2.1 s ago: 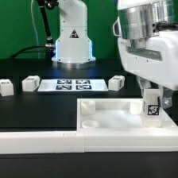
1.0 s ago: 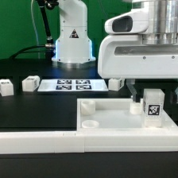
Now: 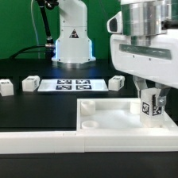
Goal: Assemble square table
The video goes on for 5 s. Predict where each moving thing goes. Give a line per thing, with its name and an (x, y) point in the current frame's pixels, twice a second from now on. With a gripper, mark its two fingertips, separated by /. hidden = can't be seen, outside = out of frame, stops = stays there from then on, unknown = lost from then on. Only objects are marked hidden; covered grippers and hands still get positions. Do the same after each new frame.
gripper: (147, 100)/(157, 104) (151, 100)/(154, 105) (154, 99)/(153, 105) (157, 96)/(155, 108) (159, 83)/(159, 93) (153, 75)/(157, 82) (146, 71)/(161, 77) (136, 77)/(160, 78) (135, 78)/(163, 78) (115, 73)/(140, 74) (108, 73)/(132, 76)

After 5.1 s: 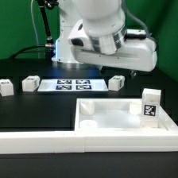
white table leg with tags: (117, 83) (117, 83) (117, 83) (117, 83) (116, 83) (113, 83) (113, 83) (110, 67) (107, 64) (106, 63) (98, 56)
gripper: (106, 73)/(130, 76) (103, 74)/(126, 78) (103, 76)/(123, 80) (103, 77)/(123, 81) (106, 80)/(125, 85) (110, 82)/(119, 84) (111, 82)/(119, 84) (106, 65)/(117, 67) (106, 68)/(117, 68) (96, 58)/(109, 58) (92, 52)/(107, 51)

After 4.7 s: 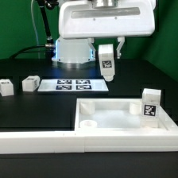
white table leg with tags: (107, 62) (93, 55) (81, 58) (88, 80) (89, 94) (90, 107) stops
gripper: (100, 59)/(113, 58) (82, 49)/(98, 49) (71, 52)/(87, 52) (79, 74)/(95, 74) (79, 91)/(95, 91) (81, 100)/(97, 100) (82, 101)/(98, 101) (73, 101)/(106, 103) (72, 101)/(108, 103) (67, 94)/(103, 92) (72, 92)/(108, 90)

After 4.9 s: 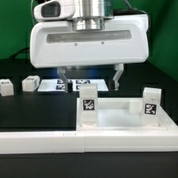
white table leg with tags: (151, 108) (151, 108) (151, 108) (151, 108) (153, 109) (153, 110) (151, 109) (147, 109) stops
gripper: (72, 92)/(108, 90) (68, 93)/(104, 90) (79, 97)/(114, 93) (84, 96)/(103, 95) (83, 97)/(99, 96) (85, 99)/(99, 100) (90, 98)/(99, 103) (87, 98)/(91, 104) (83, 95)/(107, 102) (79, 95)/(111, 97) (66, 100)/(102, 96)

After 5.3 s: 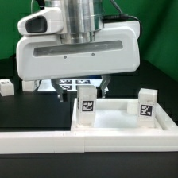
white table leg with tags: (147, 109) (149, 109) (151, 109) stops
white table leg with tags: (86, 108) (89, 108) (91, 108) (93, 108) (90, 109) (90, 109) (91, 109) (90, 109) stops
white square tabletop: (117, 118) (118, 118) (120, 118) stops
gripper: (66, 101)/(97, 97) (75, 100)/(91, 100) (84, 100)/(95, 104) (94, 100)/(95, 105) (85, 96)/(95, 105) (79, 96)/(107, 103) (71, 104)/(108, 104) (81, 104)/(97, 105) (80, 102)/(92, 105) (84, 102)/(86, 107) (91, 101)/(87, 107)

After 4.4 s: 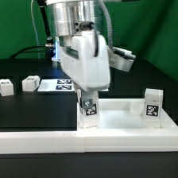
gripper: (82, 103)/(86, 107) (90, 101)/(87, 106) (84, 96)/(94, 106) (82, 95)/(107, 104) (66, 102)/(100, 104) (73, 103)/(102, 104) (81, 103)/(95, 104) (84, 102)/(92, 105) (96, 103)/(90, 106) (97, 100)/(91, 105) (88, 101)/(101, 107)

